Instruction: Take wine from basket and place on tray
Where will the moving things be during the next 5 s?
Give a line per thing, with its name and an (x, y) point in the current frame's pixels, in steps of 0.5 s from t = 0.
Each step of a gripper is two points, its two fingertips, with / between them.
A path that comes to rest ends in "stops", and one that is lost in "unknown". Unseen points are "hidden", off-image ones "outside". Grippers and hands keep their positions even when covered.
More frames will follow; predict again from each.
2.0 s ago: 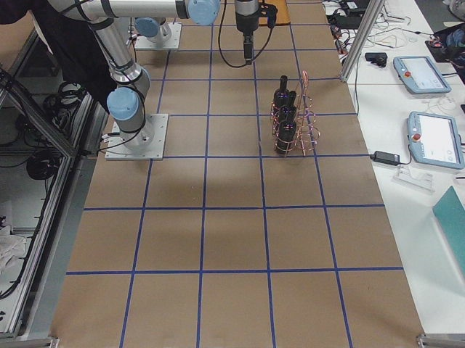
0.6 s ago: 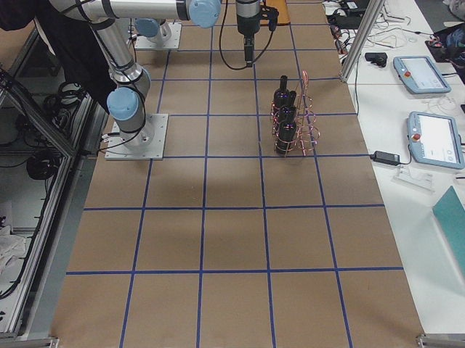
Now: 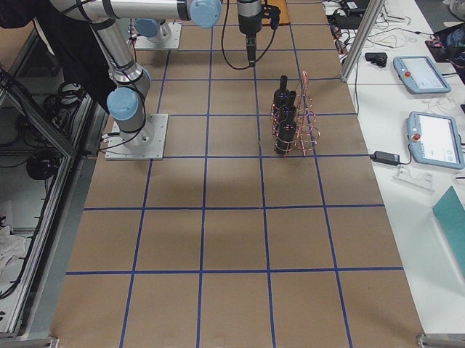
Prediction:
robot's right gripper: (254, 53)/(255, 67) (261, 64)/(264, 79) (276, 79)/(280, 94) (284, 87)/(288, 101) (285, 93)/(288, 105) (288, 96)/(290, 108) (289, 95)/(290, 107) (289, 97)/(290, 107) (286, 99)/(287, 106) (286, 100)/(287, 106) (288, 101)/(288, 101)

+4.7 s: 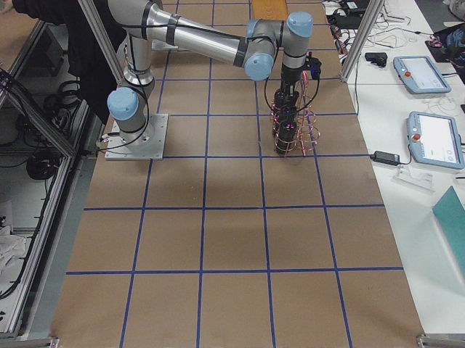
dark wine bottle: (287, 117) (287, 117) (287, 117) (287, 117) (287, 117) (287, 117) (287, 117) (287, 117) (285, 113) (283, 109) (282, 107)
robot's right gripper: (287, 101)/(288, 103) (288, 101)/(288, 101) (286, 94)/(288, 106) (289, 92)/(291, 106) (291, 95)/(292, 107) (291, 97)/(293, 107) (291, 100)/(291, 106) (290, 99)/(290, 105) (287, 92)/(287, 97) (283, 84)/(283, 89) (283, 85)/(284, 90)

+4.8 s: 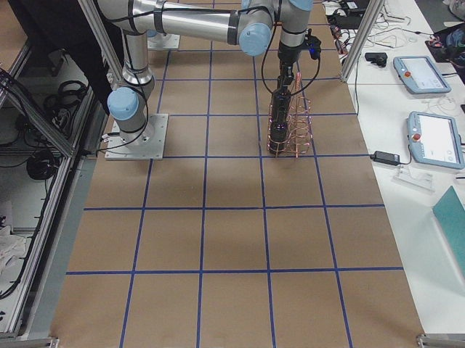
dark wine bottle: (281, 107) (282, 108) (283, 110) (284, 112) (286, 117) (285, 117) (284, 117) (283, 117) (283, 117) (283, 115) (282, 112)
robot's right gripper: (283, 84)/(284, 89) (283, 85)/(285, 91) (287, 91)/(289, 96) (289, 97)/(291, 102) (289, 99)/(291, 104) (288, 98)/(291, 107) (286, 98)/(290, 107) (284, 98)/(287, 107) stops

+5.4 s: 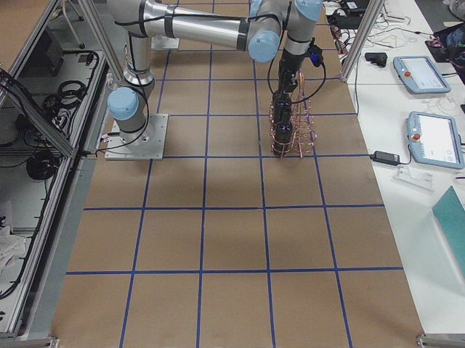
dark wine bottle: (282, 110) (273, 94) (264, 78) (259, 67) (257, 61) (254, 57) (248, 58) stops
robot's left gripper: outside outside outside outside outside outside outside outside outside outside (237, 0)/(239, 8)
robot's right gripper: (281, 90)/(283, 95) (268, 71)/(270, 76) (259, 56)/(261, 61) (252, 43)/(253, 47) (252, 37)/(252, 41) (249, 39)/(249, 42) (244, 39)/(244, 42) (242, 39)/(241, 43) (250, 25)/(248, 37) (273, 39)/(273, 54) (266, 50)/(267, 64)

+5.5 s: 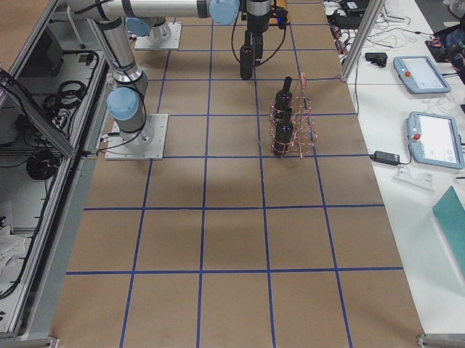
dark wine bottle: (246, 59) (246, 59) (246, 59) (246, 59) (246, 59) (246, 59) (246, 59) (246, 59) (247, 55) (248, 50) hidden
robot's left gripper: (242, 16)/(245, 24) (245, 29)/(249, 38) (244, 32)/(247, 41) (244, 33)/(247, 42) (244, 34)/(247, 43) (244, 37)/(247, 44) (245, 38)/(247, 44) (245, 38)/(246, 42) (246, 32)/(247, 35) (248, 18)/(249, 21) outside

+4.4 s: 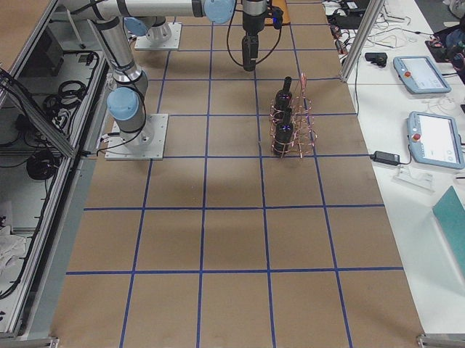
robot's left gripper: (246, 24)/(247, 27) outside outside outside outside outside outside outside outside outside outside

